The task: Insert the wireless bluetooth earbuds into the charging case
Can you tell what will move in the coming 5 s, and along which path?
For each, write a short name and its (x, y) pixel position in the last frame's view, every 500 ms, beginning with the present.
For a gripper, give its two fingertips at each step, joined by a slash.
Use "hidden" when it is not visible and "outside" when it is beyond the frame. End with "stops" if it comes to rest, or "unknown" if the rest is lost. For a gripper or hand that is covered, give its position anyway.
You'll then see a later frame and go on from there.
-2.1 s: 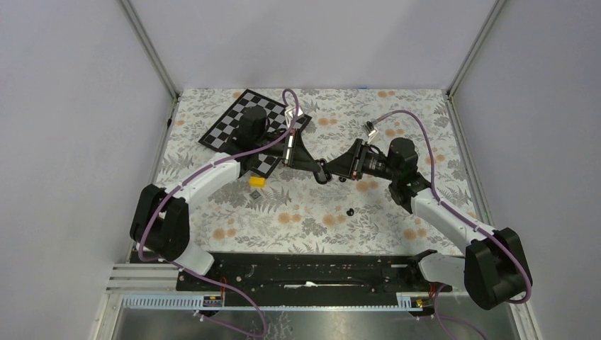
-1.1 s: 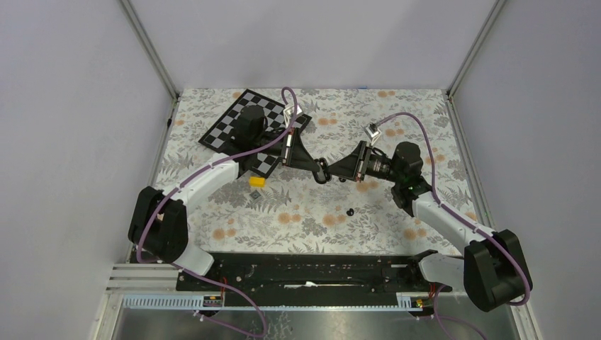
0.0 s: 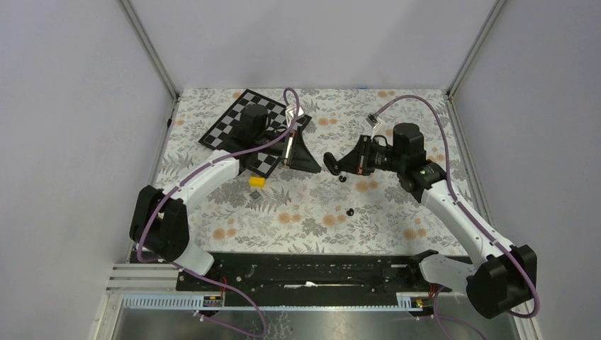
black charging case: (332, 163) (346, 160) (350, 162) (346, 168) (335, 179) (325, 178) (321, 182) (321, 188) (321, 189) (321, 187) (321, 182)
robot's left gripper: (318, 170)/(321, 168) (312, 151)/(324, 149) (323, 166)/(337, 161) (323, 145)/(338, 141) (295, 145)/(309, 142) (311, 164)/(322, 162) (312, 165)/(321, 169) (323, 180)/(327, 181) (322, 184)/(325, 184) (323, 183)/(324, 183) (322, 178)/(322, 178)
robot's right gripper: (334, 166)/(334, 166) (355, 159)/(355, 159) (360, 163)/(360, 163) (359, 168)/(359, 168) (342, 178)/(342, 178) (331, 167)/(331, 167) (325, 177)/(325, 177) (326, 181)/(326, 181) (326, 182)/(326, 182) (325, 181)/(325, 181) (326, 177)/(344, 154)

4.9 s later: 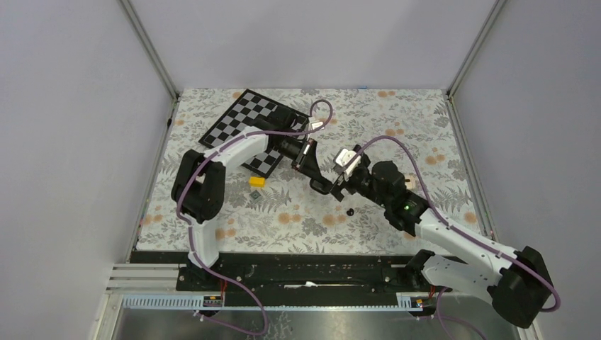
black charging case: (321, 185) (318, 170) (316, 160) (313, 155) (312, 155) (312, 155) (313, 158) (315, 161) (316, 167) (316, 174) (316, 175)
robot's left gripper: (322, 180)/(323, 180) (317, 154)/(318, 154) (310, 153)/(311, 154) (308, 150)/(310, 150) (308, 150)/(310, 150) (308, 150)/(310, 150) (303, 148)/(313, 153) (293, 141)/(317, 151) (289, 148)/(306, 154) (296, 171)/(304, 168) (307, 172)/(312, 171)
robot's right gripper: (324, 180)/(341, 156) (341, 146)/(368, 145) (329, 152)/(338, 167) (321, 150)/(326, 165) (317, 151)/(320, 163) (314, 152)/(316, 162) (314, 154)/(315, 160) (316, 160)/(319, 165) (318, 165)/(321, 167) (318, 174)/(321, 175) (317, 172)/(320, 173)

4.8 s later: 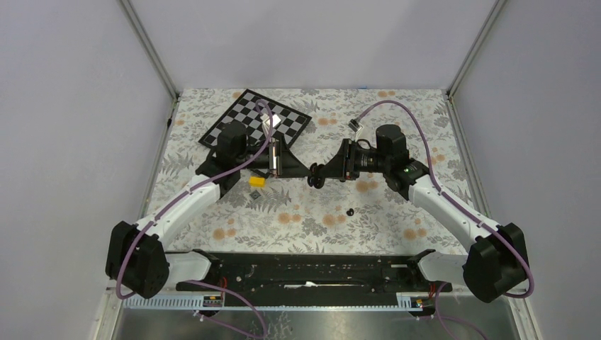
black charging case: (316, 176) (316, 174) (316, 174) (316, 174) (315, 175) (315, 178) (313, 178) (310, 181) (308, 188) (307, 198) (310, 198)
robot's left gripper: (305, 174)/(311, 172) (311, 170)/(314, 168) (314, 173)/(317, 171) (314, 175)/(317, 173) (315, 174)/(316, 174) (313, 178)/(315, 177) (311, 176)/(314, 175) (308, 181)/(311, 180) (306, 185)/(309, 185) (305, 199)/(308, 198) (307, 199)/(310, 198)
robot's right gripper: (318, 173)/(321, 174) (317, 171)/(320, 172) (317, 171)/(319, 172) (316, 171)/(319, 172) (317, 171)/(319, 172) (319, 170)/(327, 173) (368, 166)/(393, 171) (364, 188)/(380, 191) (352, 207)/(364, 209) (350, 212)/(358, 212) (347, 206)/(353, 207)

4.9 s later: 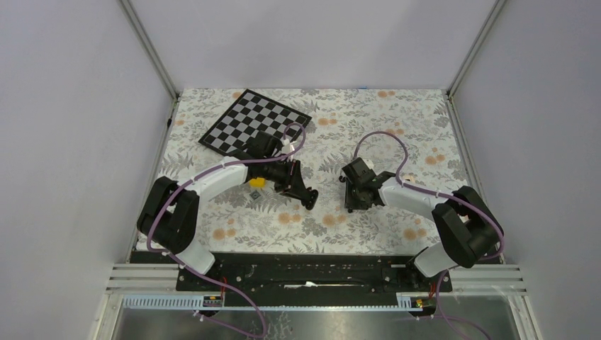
black charging case: (310, 198) (311, 198) (311, 194) (315, 186) (311, 182) (310, 181) (311, 178) (311, 177) stops
robot's left gripper: (307, 199)/(310, 198) (307, 198)/(310, 198) (309, 199)/(309, 199) (312, 191)/(312, 191) (307, 186)/(307, 186) (306, 184)/(306, 184) (306, 180)/(306, 180) stops
robot's right gripper: (347, 206)/(353, 207) (348, 205)/(352, 206) (351, 205)/(351, 205) (354, 191)/(354, 191) (351, 203)/(355, 204) (333, 178)/(348, 184) (312, 167)/(322, 175) (310, 170)/(318, 178) (311, 174)/(316, 179) stops

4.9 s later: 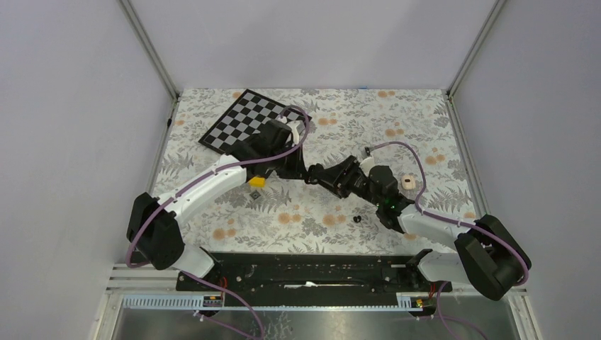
black charging case: (315, 174) (315, 174) (315, 174) (319, 172) (323, 169) (323, 160) (324, 147) stops
robot's left gripper: (308, 177)/(308, 177) (309, 177)/(310, 177) (309, 176)/(310, 176) (302, 173)/(312, 174) (279, 156)/(299, 156) (289, 163)/(295, 160) (299, 152)/(290, 150) (311, 153)/(302, 150) (316, 146)/(308, 143) (318, 143)/(314, 140) (320, 142)/(313, 139)
robot's right gripper: (314, 173)/(318, 180) (315, 170)/(318, 176) (316, 171)/(317, 174) (319, 172)/(320, 175) (331, 166)/(330, 168) (329, 158)/(327, 160) (332, 141)/(328, 143) stops

